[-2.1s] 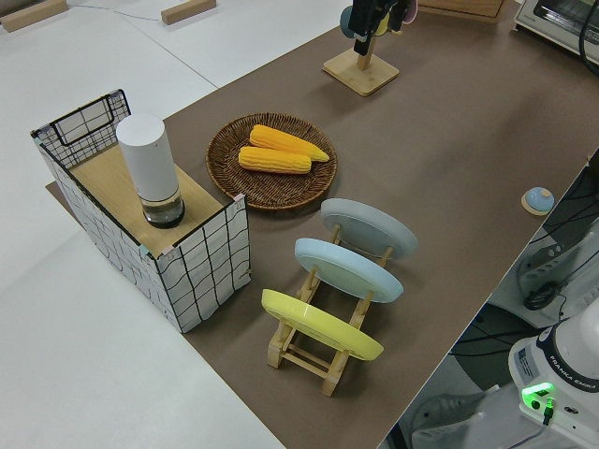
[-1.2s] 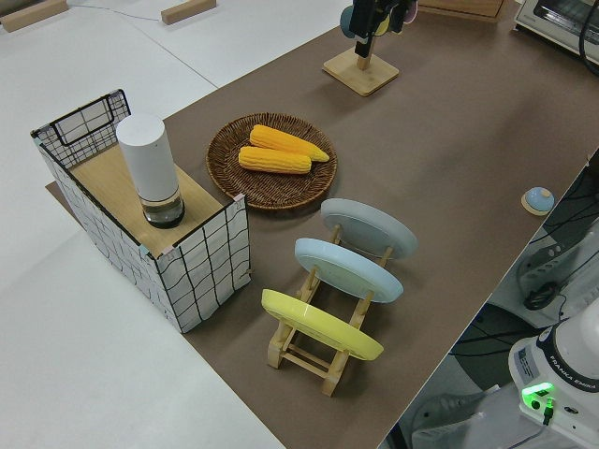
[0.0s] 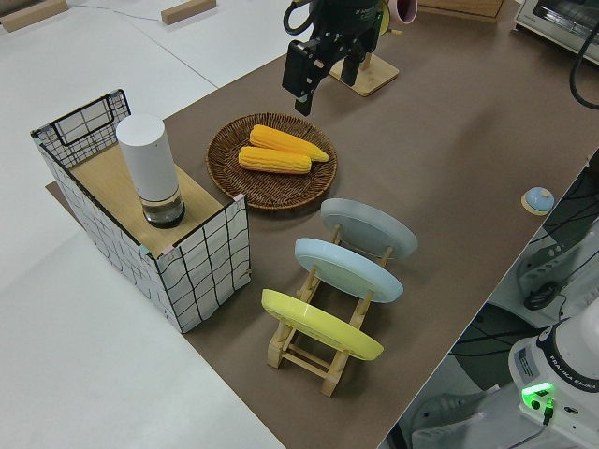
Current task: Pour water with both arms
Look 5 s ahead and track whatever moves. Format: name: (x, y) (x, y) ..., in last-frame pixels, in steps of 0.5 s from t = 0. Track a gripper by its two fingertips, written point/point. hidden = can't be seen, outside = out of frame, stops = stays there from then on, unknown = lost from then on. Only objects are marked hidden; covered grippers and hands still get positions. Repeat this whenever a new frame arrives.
robot's left gripper: (347, 82)/(306, 108) (322, 112)/(274, 142) (276, 126)/(222, 159) (230, 140)/(177, 178) (205, 144)/(153, 182) (192, 156)/(140, 192) (184, 163)/(135, 198) (180, 163)/(133, 198) (178, 162)/(133, 196) (167, 171)/(136, 195) (166, 171)/(135, 195)
robot's right gripper: outside outside/(489, 5) (469, 5)/(462, 23) outside/(437, 16) outside/(417, 12) outside/(407, 2) outside/(402, 0) outside outside outside outside

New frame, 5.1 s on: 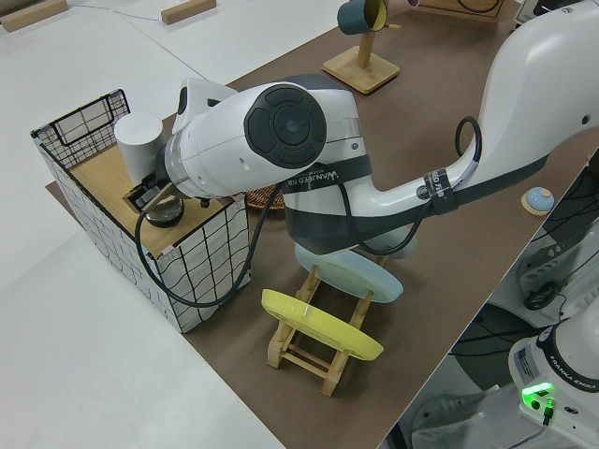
clear water bottle with white sleeve: (151, 170) (147, 159) (143, 148) (140, 136) (153, 115) (166, 94) (213, 83) (262, 74) (310, 73) (356, 74) (367, 82)
pink mug: (407, 0) hidden hidden hidden hidden (458, 4) hidden hidden hidden (419, 120) (414, 131)
robot's left gripper: (166, 170)/(135, 194) (159, 161)/(128, 186) (155, 150)/(124, 176) (155, 139)/(123, 166) (161, 120)/(130, 147) (180, 98)/(151, 125) (223, 82)/(199, 107) (271, 80)/(252, 105) (329, 72)/(315, 95) (360, 80)/(347, 101) (375, 90)/(362, 110)
robot's right gripper: outside outside outside outside outside outside (491, 22)/(491, 23) (484, 66)/(483, 67) (453, 93)/(452, 93) (437, 114)/(436, 114) (434, 133)/(432, 133)

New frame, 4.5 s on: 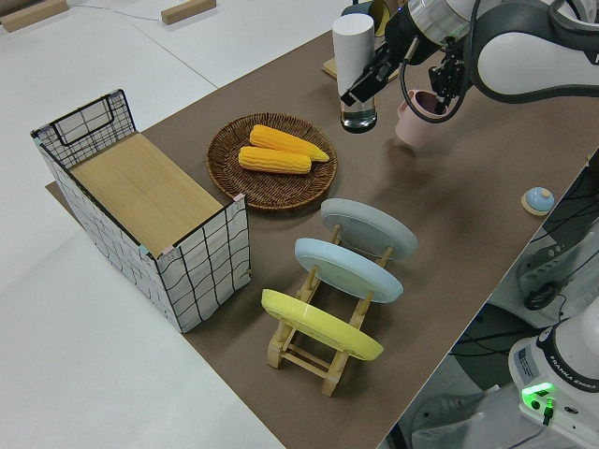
clear water bottle with white sleeve: (356, 73) (366, 82) (376, 91) (389, 92) (405, 96) (428, 104) (450, 111) (459, 117) (457, 121) (456, 125) (452, 129)
pink mug: (419, 119) (414, 130) (409, 141) stops
robot's left gripper: (358, 79)/(345, 101) (374, 90)/(362, 109) (379, 97)/(367, 116) (384, 98)/(371, 116) (407, 101)/(394, 118) (433, 111)/(419, 126) (457, 119)/(443, 134) (463, 129)/(449, 143) (461, 136)/(447, 149) (462, 134)/(448, 146) (457, 140)/(443, 152)
robot's right gripper: (438, 112)/(436, 112) (435, 133)/(433, 133) (435, 137)/(418, 136) (438, 91)/(407, 79) (478, 27)/(450, 17) outside outside outside outside stops

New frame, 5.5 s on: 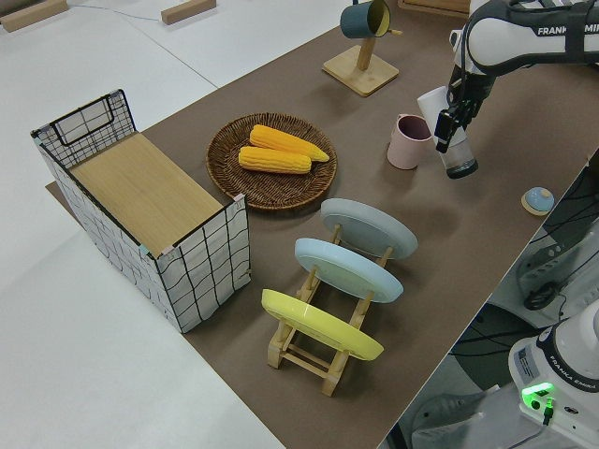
robot's left gripper: (455, 140)/(441, 152) (455, 141)/(441, 152) (455, 136)/(441, 147) (462, 142)/(448, 153) (466, 141)/(452, 153) (465, 139)/(451, 150) (465, 135)/(451, 146) (466, 135)/(451, 146) (464, 130)/(449, 142) (460, 140)/(445, 153) (458, 141)/(444, 154)

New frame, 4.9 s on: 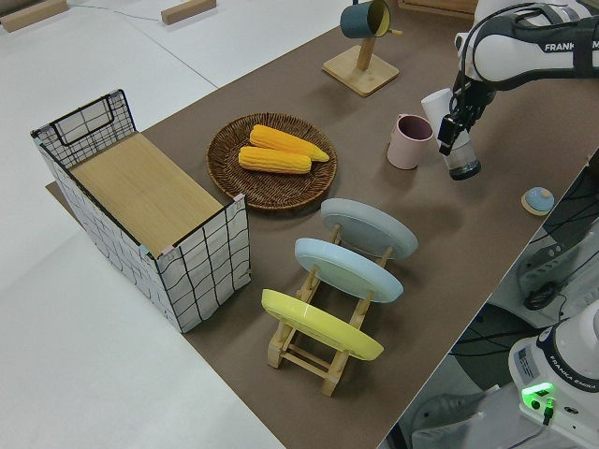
clear water bottle with white sleeve: (451, 134) (433, 132) (413, 130) (376, 120) (331, 96) (286, 72) (245, 83) (206, 96) (166, 109) (156, 125) (145, 140)
robot's left gripper: (458, 141)/(444, 154) (456, 140)/(442, 154) (422, 137)/(409, 152) (375, 125)/(364, 143) (330, 96)/(319, 116) (289, 78)/(278, 100) (247, 75)/(231, 97) (210, 87)/(187, 111) (174, 119)/(146, 144) (156, 130)/(122, 154) (155, 146)/(122, 169)

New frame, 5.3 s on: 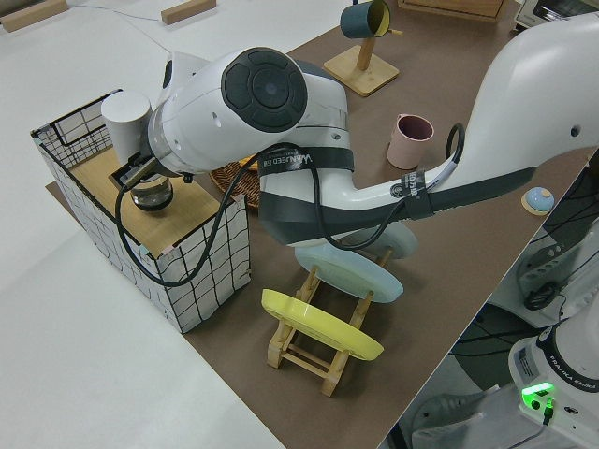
robot's left gripper: (155, 155)/(123, 178) (155, 160)/(122, 182) (157, 158)/(120, 183) (161, 142)/(112, 174) (156, 146)/(106, 177) (163, 155)/(114, 190) (181, 155)/(137, 193) (208, 131)/(165, 170) (270, 83)/(233, 117) (344, 38)/(310, 65) (389, 25)/(354, 43)

